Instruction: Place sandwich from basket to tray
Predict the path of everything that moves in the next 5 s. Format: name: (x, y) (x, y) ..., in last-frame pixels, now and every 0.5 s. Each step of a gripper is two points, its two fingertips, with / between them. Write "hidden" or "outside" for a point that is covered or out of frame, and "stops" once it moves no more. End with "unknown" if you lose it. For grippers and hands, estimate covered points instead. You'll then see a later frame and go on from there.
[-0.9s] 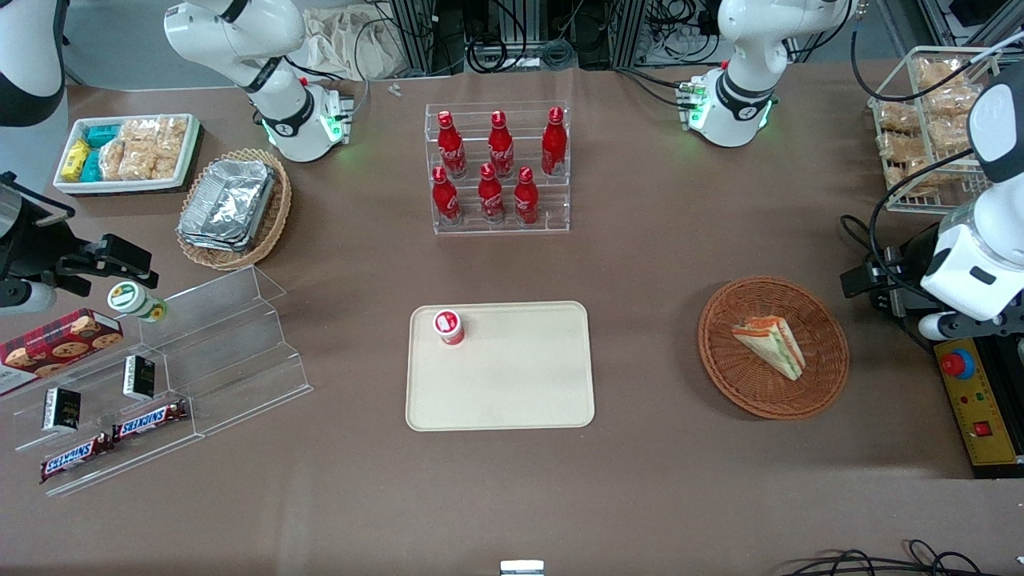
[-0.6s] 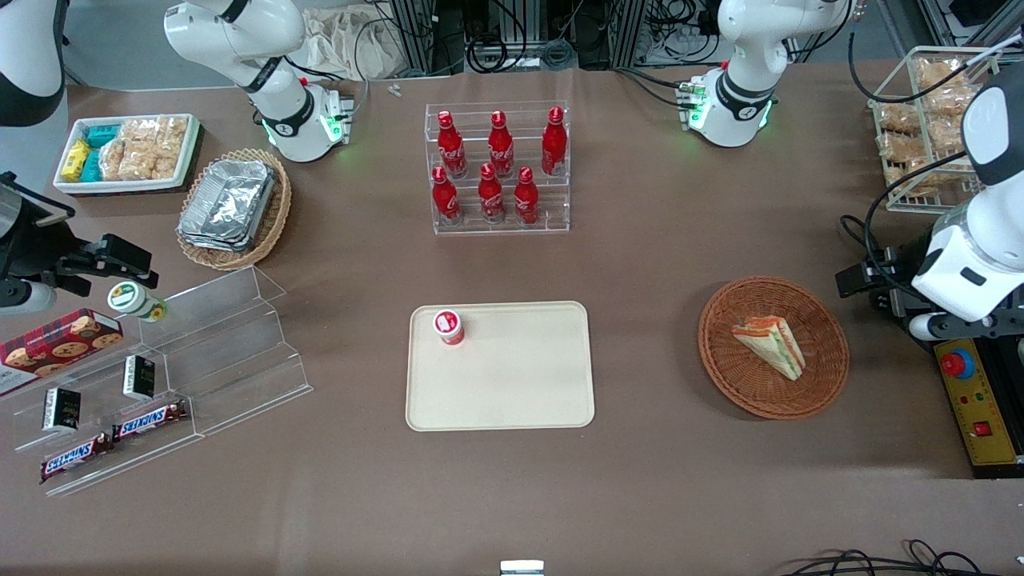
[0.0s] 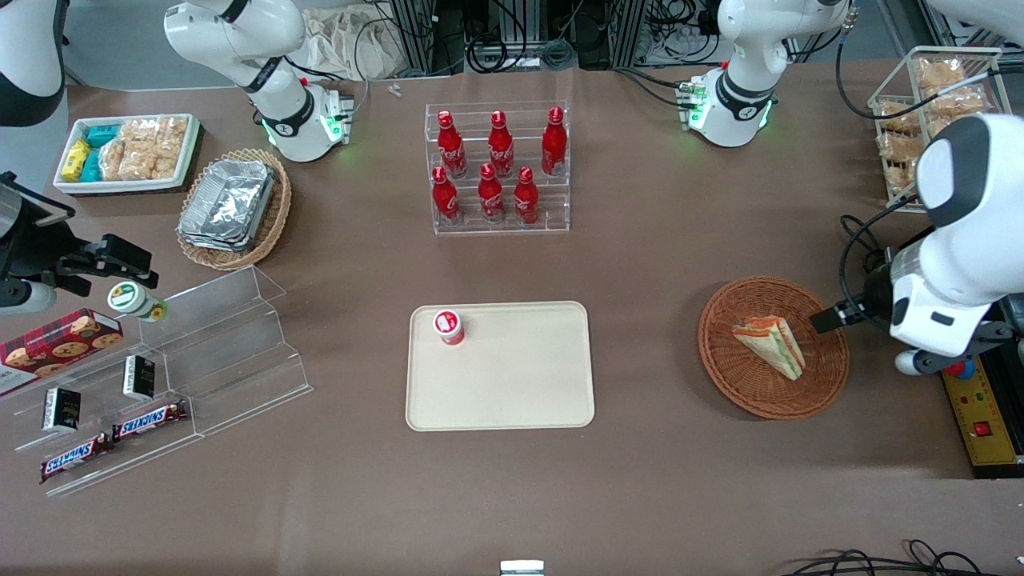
wrapped triangular sandwich: (771, 346) (771, 346) (771, 346) (771, 346) (770, 346) (765, 348) (762, 346) (747, 346) (611, 376) (566, 357) (563, 346)
gripper: (816, 328)/(867, 307) (783, 350)/(818, 318) (771, 360)/(799, 327) (767, 366)/(791, 331) (759, 372)/(777, 338) (768, 365)/(777, 351) (797, 361)/(802, 352) (742, 351)/(749, 342) (597, 374)/(606, 369) (549, 358)/(558, 356) (553, 346)/(561, 345)

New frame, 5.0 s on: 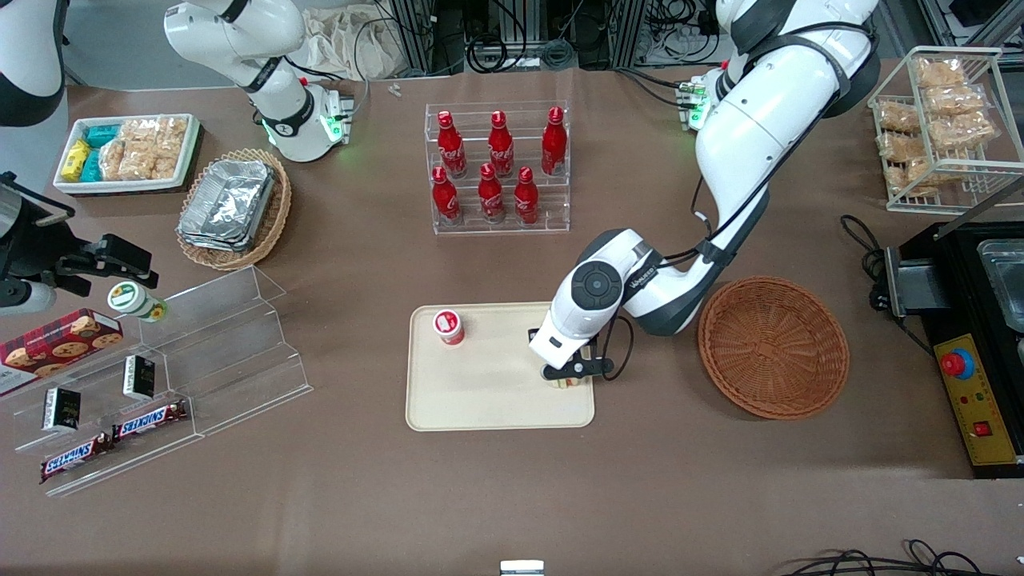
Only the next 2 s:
gripper: (554, 346)/(562, 345) (552, 341)/(578, 337) (560, 344)/(603, 335) (607, 350)/(654, 334) (720, 318)/(772, 296)

